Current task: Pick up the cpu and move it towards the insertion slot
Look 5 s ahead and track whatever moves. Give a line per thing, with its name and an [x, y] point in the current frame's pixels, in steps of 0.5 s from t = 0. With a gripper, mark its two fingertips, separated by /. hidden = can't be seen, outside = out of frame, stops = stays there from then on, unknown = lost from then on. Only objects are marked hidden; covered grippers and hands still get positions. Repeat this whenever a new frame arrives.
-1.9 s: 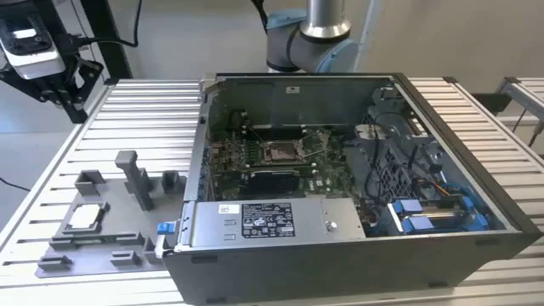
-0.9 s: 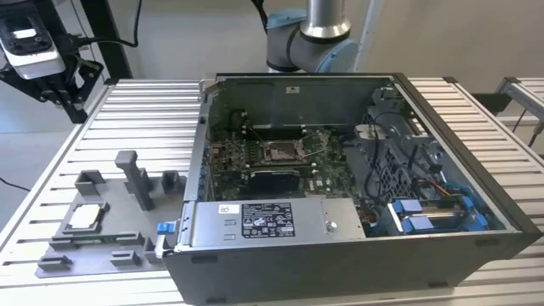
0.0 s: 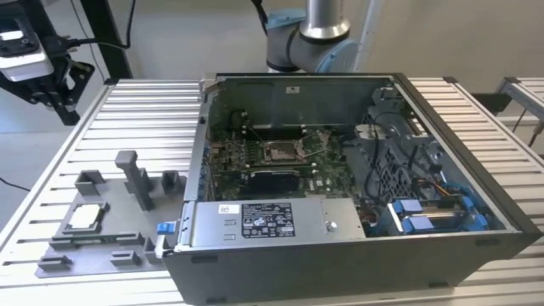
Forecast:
gripper: [71, 118]/[71, 118] [61, 121]/[61, 121] [56, 126]/[56, 126] [53, 132]/[53, 132] [51, 135]/[51, 135] [51, 135]/[51, 135] [50, 135]/[50, 135] [78, 128]/[13, 129] stops

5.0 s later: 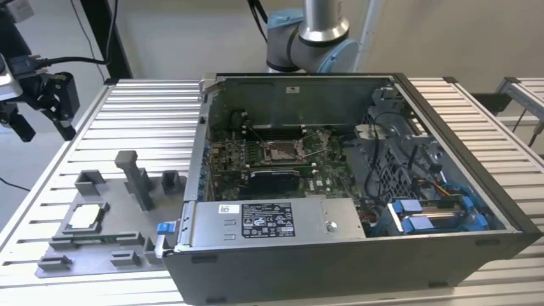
gripper: [78, 129]/[14, 129] [80, 134]/[16, 134] [79, 140]/[15, 141] [79, 147]/[16, 147] [80, 152]/[18, 153] [81, 158]/[20, 159] [84, 162]/[23, 164] [86, 166]/[26, 167] [87, 170]/[28, 171] [88, 173]/[30, 175] [90, 177]/[33, 179]

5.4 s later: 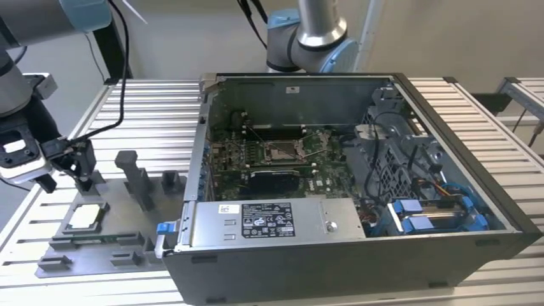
gripper: [91, 181]/[35, 183] [92, 184]/[36, 186] [93, 188]/[38, 190] [94, 192]/[40, 194] [96, 195]/[42, 198] [97, 199]/[44, 202] [99, 202]/[46, 205] [100, 204]/[48, 207] [101, 205]/[49, 209] stops

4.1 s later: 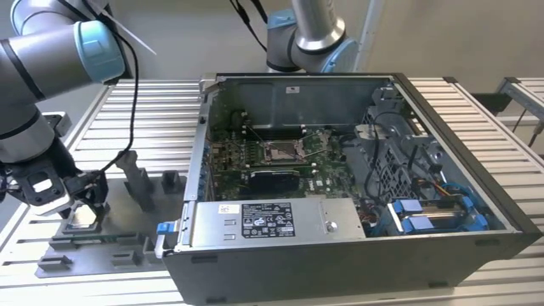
silver CPU chip: [85, 216] [85, 216] [85, 216] [85, 216] [85, 216] [85, 215] [83, 214] [82, 212] [77, 206] [72, 201] [68, 196]
gripper: [101, 205]/[49, 209] [102, 206]/[50, 210] [103, 207]/[51, 211] [103, 207]/[51, 212] [103, 207]/[51, 212] [80, 213]/[80, 213] [81, 213]/[81, 213] [78, 210]/[78, 210] [74, 204]/[74, 204] [71, 198]/[71, 198] [68, 194]/[68, 194]

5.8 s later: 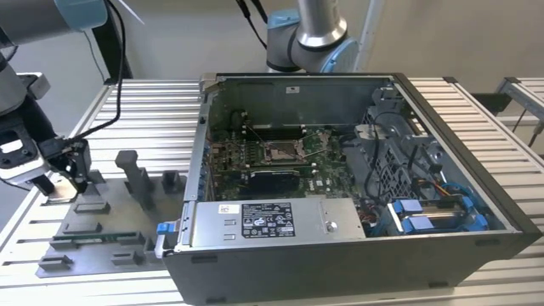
silver CPU chip: [63, 189] [58, 184] [53, 178] [44, 168] [37, 160] [31, 153] [27, 147] [24, 143] [22, 139] [24, 136] [35, 135]
gripper: [63, 188]/[63, 188] [60, 183]/[60, 183] [55, 175]/[55, 175] [49, 166]/[49, 166] [42, 157]/[42, 157] [37, 149]/[37, 149] [32, 142]/[32, 142] [27, 135]/[27, 135] [26, 133]/[26, 133] [31, 132]/[31, 132] [43, 132]/[43, 132]

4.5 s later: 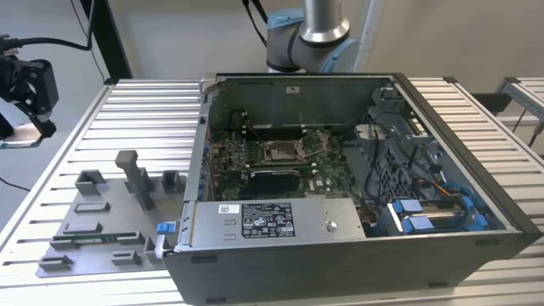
silver CPU chip: [24, 136] [35, 135] [48, 135] [62, 134] [77, 134] [91, 133] [106, 132] [120, 132] [135, 131] [150, 131] [168, 131]
gripper: [31, 132]/[31, 132] [43, 132]/[43, 132] [57, 132]/[57, 132] [71, 132]/[71, 132] [83, 132]/[83, 132] [98, 132]/[98, 132] [113, 132]/[113, 132] [128, 132]/[128, 132] [144, 132]/[144, 132] [160, 132]/[160, 132] [175, 132]/[175, 132]

